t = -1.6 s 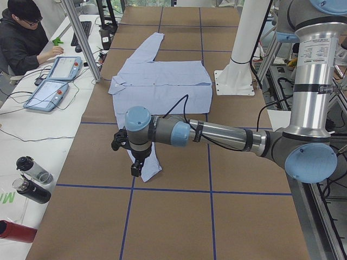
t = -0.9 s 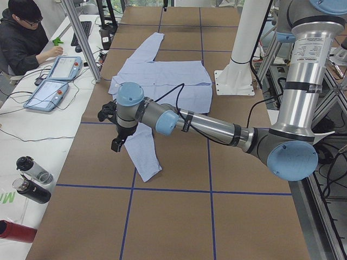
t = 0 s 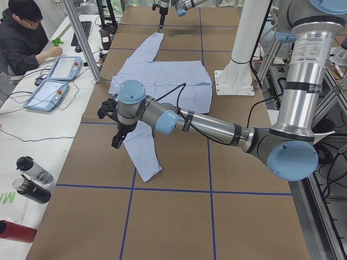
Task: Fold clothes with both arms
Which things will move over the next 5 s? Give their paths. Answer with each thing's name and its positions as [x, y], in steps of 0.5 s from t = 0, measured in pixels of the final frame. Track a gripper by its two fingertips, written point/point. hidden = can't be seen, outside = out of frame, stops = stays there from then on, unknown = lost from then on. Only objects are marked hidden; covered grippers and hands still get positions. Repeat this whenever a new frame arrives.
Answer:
robot's left gripper: [118, 146]/[129, 131] [119, 145]/[130, 130] [119, 145]/[129, 129] [118, 145]/[129, 129] [119, 145]/[129, 129] [119, 145]/[129, 129] [119, 145]/[129, 129] [119, 145]/[129, 130] [120, 146]/[130, 131] [122, 151]/[131, 135] [123, 156]/[132, 139]
robot's right gripper: [162, 30]/[163, 26] [163, 34]/[164, 31] [164, 37]/[165, 34] [163, 37]/[164, 35] [162, 37]/[163, 35] [162, 36]/[162, 36] [160, 33]/[160, 33] [151, 25]/[151, 25] [144, 33]/[144, 33] [137, 54]/[137, 54] [134, 65]/[134, 65]

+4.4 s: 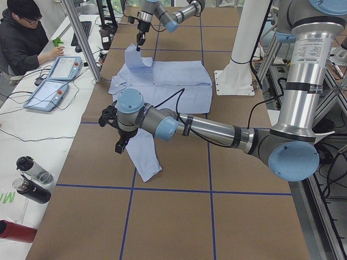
robot's left gripper: [122, 150]/[131, 134] [123, 156]/[132, 139] [124, 157]/[133, 140] [122, 159]/[132, 143] stops
robot's right gripper: [138, 51]/[138, 51] [134, 64]/[134, 64] [138, 74]/[138, 74] [140, 85]/[140, 85] [142, 89]/[142, 89] [144, 92]/[143, 90] [146, 94]/[143, 87] [144, 93]/[143, 85] [141, 92]/[143, 85] [141, 93]/[142, 88] [140, 91]/[140, 91]

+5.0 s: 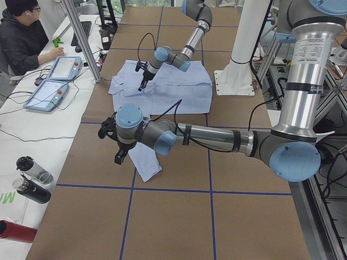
robot's right gripper: [140, 91]/[140, 91] [138, 89]/[138, 89] [138, 90]/[138, 90] [141, 92]/[140, 92] [141, 88]/[140, 88] [144, 91]/[141, 85] [142, 90]/[137, 79] [136, 86]/[135, 77] [135, 87]/[136, 79] [136, 90]/[137, 85] [137, 91]/[137, 86]

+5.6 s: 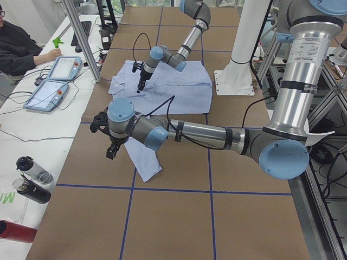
robot's left gripper: [113, 155]/[124, 139] [113, 154]/[123, 138] [112, 154]/[123, 138] [112, 154]/[122, 138] [111, 154]/[121, 138] [114, 158]/[124, 141] [121, 168]/[126, 150] [139, 169]/[140, 152] [146, 176]/[145, 160] [149, 182]/[148, 168] [153, 179]/[152, 168]
robot's right gripper: [138, 93]/[139, 88] [139, 94]/[140, 89] [140, 95]/[141, 90] [144, 99]/[144, 94] [147, 103]/[147, 98] [144, 97]/[143, 91] [145, 77]/[146, 69] [151, 50]/[149, 41] [156, 30]/[155, 23] [161, 24]/[162, 18] [162, 25]/[163, 18]

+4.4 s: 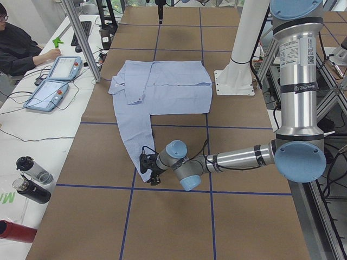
robot's left gripper: [149, 182]/[148, 168] [152, 179]/[152, 168] [154, 178]/[153, 168] [154, 176]/[153, 168] [154, 176]/[153, 169] [154, 178]/[153, 170] [155, 180]/[154, 173] [154, 179]/[154, 174] [154, 178]/[154, 174] [153, 176]/[153, 173] [153, 174]/[153, 173]

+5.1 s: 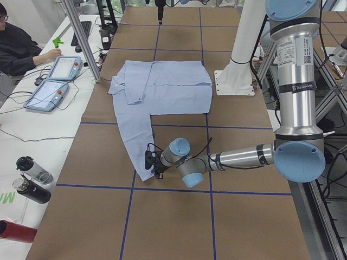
light blue shirt: [155, 99] [155, 97] [156, 95] [158, 92] [159, 89] stops
robot's left gripper: [153, 172]/[153, 172] [151, 156]/[151, 156] [144, 122]/[144, 121] [135, 87]/[135, 87] [139, 61]/[139, 61] [139, 54]/[139, 54] [141, 53]/[141, 53] [151, 60]/[151, 60] [152, 63]/[152, 63] [153, 60]/[153, 55] [153, 63]/[153, 52]
robot's right gripper: [161, 25]/[162, 19] [161, 25]/[162, 18] [163, 24]/[164, 18] [162, 20]/[162, 13] [163, 16]/[162, 10] stops

